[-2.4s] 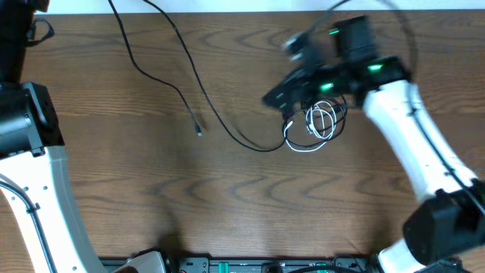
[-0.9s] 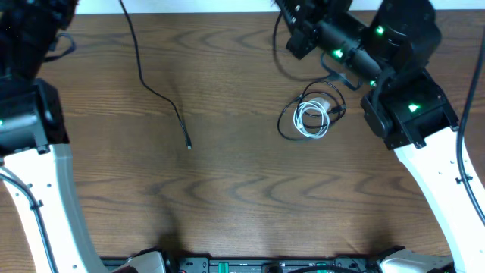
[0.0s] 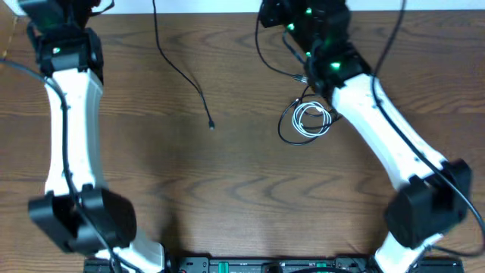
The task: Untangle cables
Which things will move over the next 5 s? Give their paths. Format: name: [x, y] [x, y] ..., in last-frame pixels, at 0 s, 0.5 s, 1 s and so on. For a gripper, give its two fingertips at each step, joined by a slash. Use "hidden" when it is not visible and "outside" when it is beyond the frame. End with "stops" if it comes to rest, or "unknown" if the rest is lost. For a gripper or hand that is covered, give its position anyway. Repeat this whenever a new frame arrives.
long black cable: [216, 59] [199, 46] [193, 55] [193, 55] [196, 55] [201, 46] [202, 46] stops
robot's left gripper: outside [85, 30]/[100, 5] [97, 70]/[121, 50] [138, 80]/[163, 72] [166, 90]/[171, 87] [187, 26]/[188, 25] [191, 43]/[203, 20] [188, 86]/[212, 71] [212, 101]/[241, 91] [225, 106]/[248, 97] [232, 105]/[241, 101]
robot's right gripper: outside [256, 54]/[289, 53] [281, 81]/[317, 80] [285, 97]/[322, 96] [285, 97]/[322, 96] [286, 100]/[323, 99] stops

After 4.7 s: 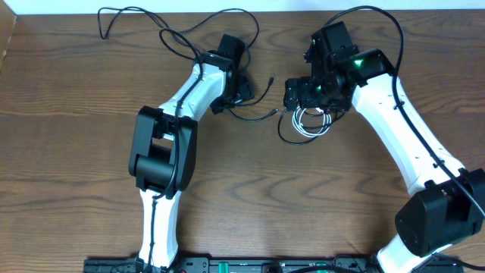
long black cable: [203, 49] [206, 46] [186, 21] [189, 28] [189, 34] [186, 42] [186, 42] [186, 42] [187, 41] [192, 33] [196, 32]
robot's left gripper: [225, 107]/[247, 98] [243, 97]/[244, 96] [226, 22]/[227, 21] [219, 54]/[232, 31] [161, 31]/[179, 9] [179, 18]/outside [142, 77]/[170, 60] [131, 100]/[153, 89] [151, 100]/[157, 96] [191, 59]/[191, 58] [196, 74]/[218, 55]

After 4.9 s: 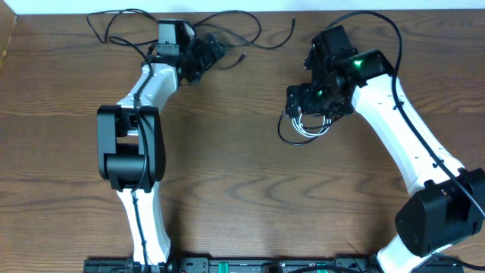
long black cable: [196, 32] [197, 34] [198, 35] [196, 35] [194, 35] [178, 40] [157, 47] [142, 52] stops
robot's left gripper: [204, 67]/[225, 48] [151, 62]/[179, 47] [75, 3]/outside [78, 25]/[111, 15] [90, 40]/[101, 37] [75, 42]/[76, 41] outside/[31, 29] [51, 31]/[82, 22] [184, 79]/[185, 78] [215, 115]/[217, 115] [218, 107]/[219, 106]
robot's right gripper: [288, 110]/[324, 108] [288, 109]/[324, 108] [286, 105]/[323, 104] [285, 101]/[321, 99] [285, 101]/[322, 99] [286, 102]/[322, 100] [286, 101]/[322, 102] [285, 99]/[321, 99] [275, 99]/[311, 98] stops

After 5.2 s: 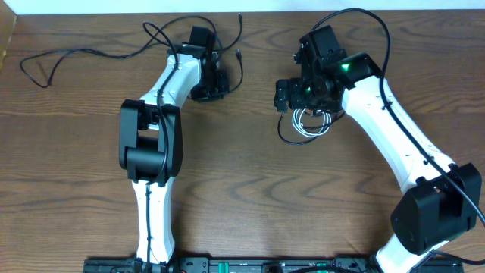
robot's left gripper: [220, 97]/[222, 96] [207, 71]/[210, 71] [131, 31]/[151, 24] [100, 89]/[121, 74] [183, 90]/[207, 84] [201, 99]/[235, 107] [203, 140]/[241, 140] [207, 149]/[242, 140] stops
robot's right gripper: [276, 102]/[312, 101] [277, 103]/[313, 102] [277, 103]/[313, 102] [286, 101]/[323, 100] [319, 110]/[358, 114] [326, 113]/[360, 124] [319, 127]/[330, 131] [325, 123]/[335, 128] [329, 118]/[338, 123] stops

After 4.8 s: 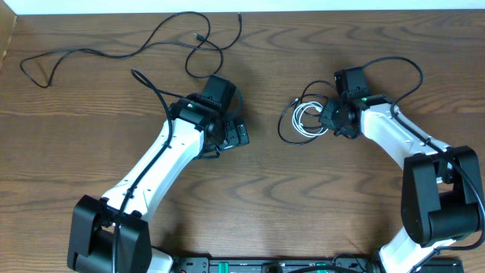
short black cable: [312, 114] [312, 114] [312, 114] [311, 116] [316, 110] [325, 92] [331, 72] [330, 69] [327, 99] [318, 109] [324, 106]
white cable: [311, 119] [311, 119] [311, 119] [311, 120] [316, 120] [322, 127] [315, 120] [308, 123] [304, 138] [302, 137] [301, 145]
robot's right gripper: [328, 119]/[334, 122] [330, 118]/[335, 121] [326, 121]/[332, 124] [331, 121]/[331, 121] [334, 109]/[334, 109] [336, 78]/[336, 78] [352, 6]/[352, 6] [344, 40]/[344, 40] [343, 76]/[343, 76] [327, 91]/[327, 91] [344, 100]/[344, 100]

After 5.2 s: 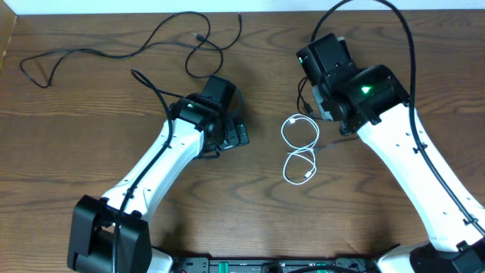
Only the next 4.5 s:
short black cable: [326, 105] [320, 81] [327, 83] [334, 87] [334, 85] [334, 83] [334, 82] [334, 81] [336, 86] [338, 91]
robot's left gripper: [207, 148]/[242, 139] [207, 148]/[242, 139] [250, 123]/[279, 113] [282, 98]/[296, 98] [287, 83]/[298, 98] [294, 72]/[305, 87] [305, 80]/[309, 87] [305, 81]/[309, 87] [306, 82]/[308, 86] [310, 71]/[311, 72]
robot's right gripper: [347, 88]/[347, 88] [338, 22]/[338, 22] [352, 20]/[352, 20] [357, 23]/[357, 23] [359, 20]/[359, 20] [351, 18]/[351, 18] [351, 17]/[351, 17] [353, 13]/[353, 13] [356, 11]/[356, 11] [369, 23]/[373, 24]

